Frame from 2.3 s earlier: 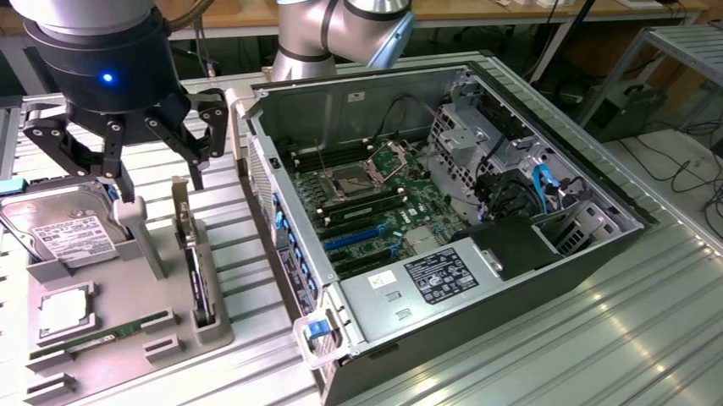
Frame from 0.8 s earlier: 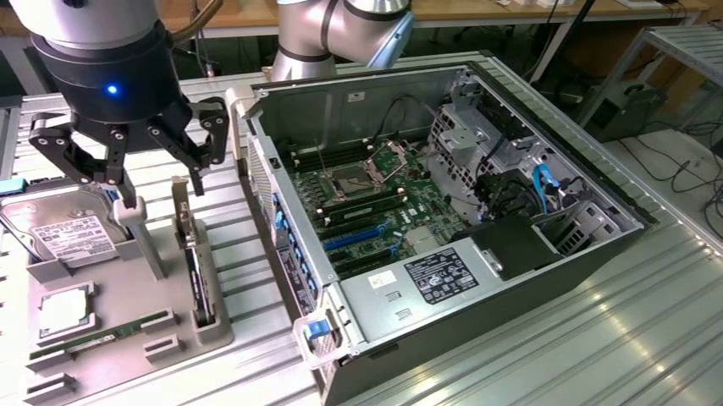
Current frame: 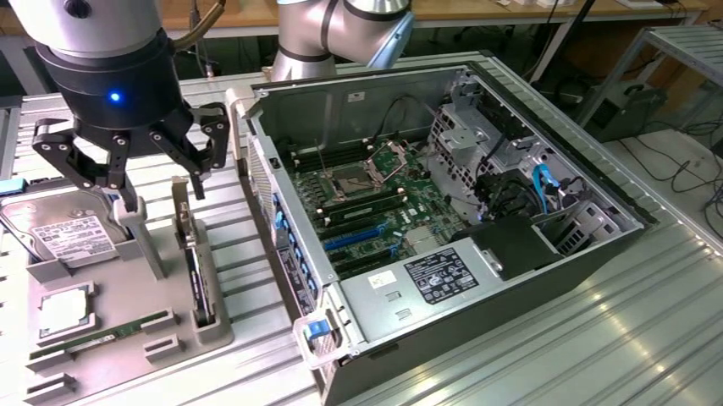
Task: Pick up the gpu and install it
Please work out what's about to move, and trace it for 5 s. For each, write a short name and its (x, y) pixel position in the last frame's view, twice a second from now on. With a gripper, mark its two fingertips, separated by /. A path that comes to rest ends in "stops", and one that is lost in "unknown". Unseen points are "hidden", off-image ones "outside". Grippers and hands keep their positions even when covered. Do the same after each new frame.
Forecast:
gripper: (198, 194)/(137, 205) (198, 198)/(138, 209) (198, 201)/(138, 212) (198, 204)/(138, 215) (199, 206)/(139, 217) (199, 207)/(139, 218) (199, 208)/(140, 221) (199, 209)/(140, 223) (200, 211)/(141, 225) (201, 214)/(142, 227) (203, 217)/(145, 231)

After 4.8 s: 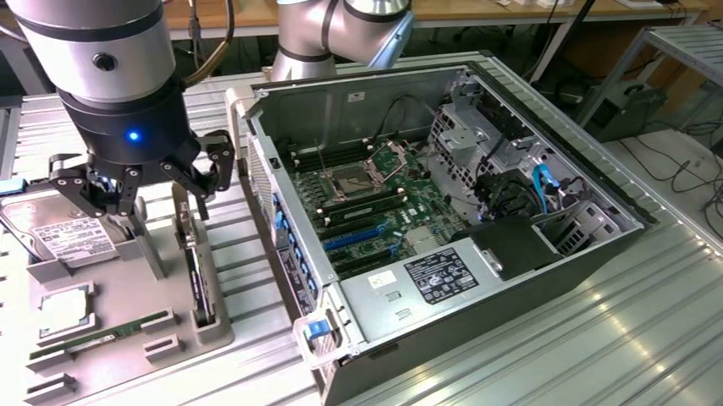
gripper: (202, 216)/(144, 229) (204, 219)/(147, 233) (206, 227)/(151, 240) (212, 252)/(161, 266) (215, 268)/(170, 281) (207, 277)/(185, 283) stops

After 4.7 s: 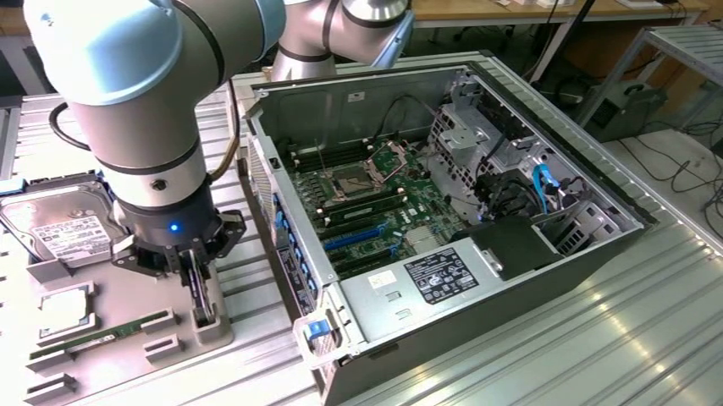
graphics card: (193, 261) (192, 259) (192, 257) (191, 256) (190, 254) (189, 253) (189, 251) stops
gripper: (204, 275)/(188, 280) (203, 275)/(188, 279) (203, 273)/(187, 277) (202, 271)/(186, 276) (202, 270)/(186, 274) (201, 267)/(185, 272) (200, 265)/(184, 270) (199, 264)/(183, 268) stops

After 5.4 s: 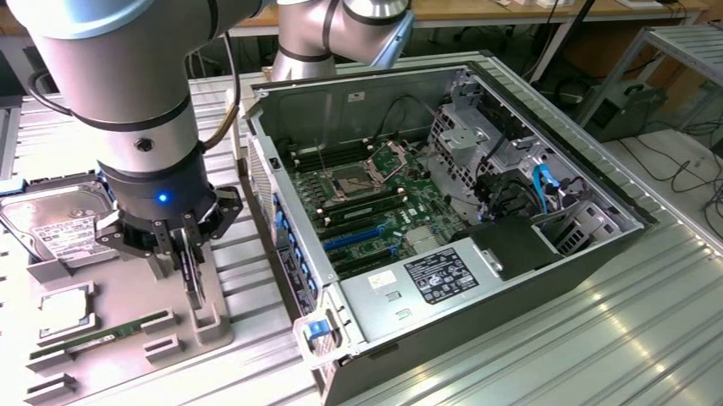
graphics card: (186, 245) (186, 243) (185, 241) (184, 240) (183, 238) (182, 236) (181, 234) (180, 232) (179, 229) stops
gripper: (198, 258)/(181, 263) (197, 257)/(181, 262) (197, 255)/(180, 260) (196, 253)/(179, 258) (195, 251)/(179, 256) (194, 249)/(177, 254) (194, 246)/(176, 251) (193, 244)/(175, 249) (192, 242)/(174, 246) stops

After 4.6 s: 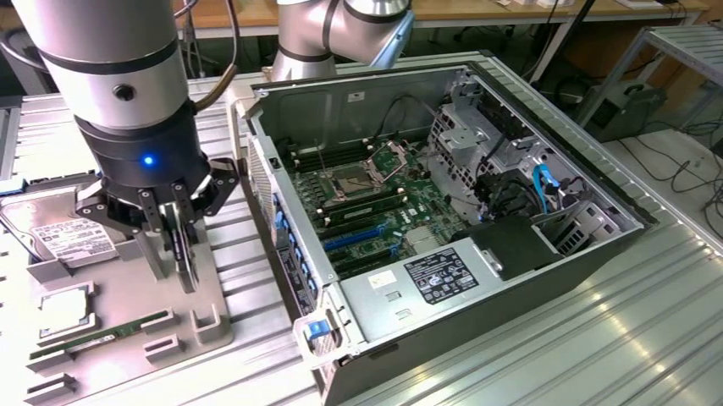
graphics card: (179, 227) (177, 223) (176, 220) (175, 218) (173, 214) (172, 210) (170, 206) (169, 203) (167, 197) (165, 194) (163, 188)
gripper: (191, 239)/(173, 243) (190, 236)/(172, 240) (189, 232)/(171, 237) (188, 229)/(169, 234) (187, 225)/(168, 230) (185, 222)/(166, 226) (184, 218)/(165, 223) (183, 214)/(163, 218) (181, 210)/(161, 214) (180, 204)/(159, 209) (177, 198)/(156, 202)

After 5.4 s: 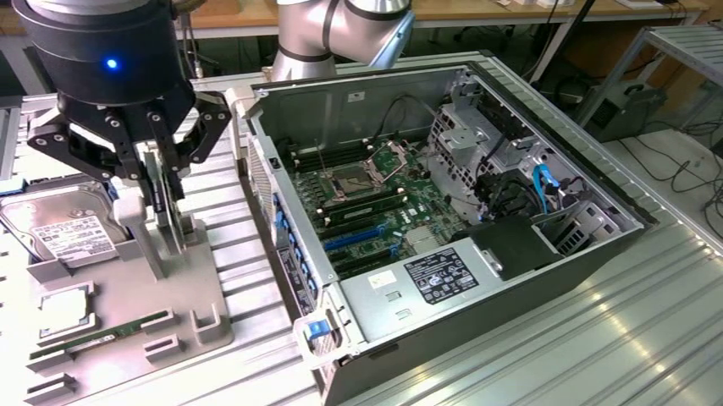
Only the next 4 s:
graphics card: (162, 184) (159, 178) (156, 171) (154, 166) (151, 160) (148, 154) (145, 148) (142, 141) (140, 135)
gripper: (176, 193)/(154, 197) (174, 187)/(152, 191) (172, 181)/(150, 186) (170, 175)/(147, 180) (167, 168)/(144, 172) (165, 162)/(142, 166) (163, 155)/(139, 159) (160, 147)/(136, 151) (158, 139)/(133, 143)

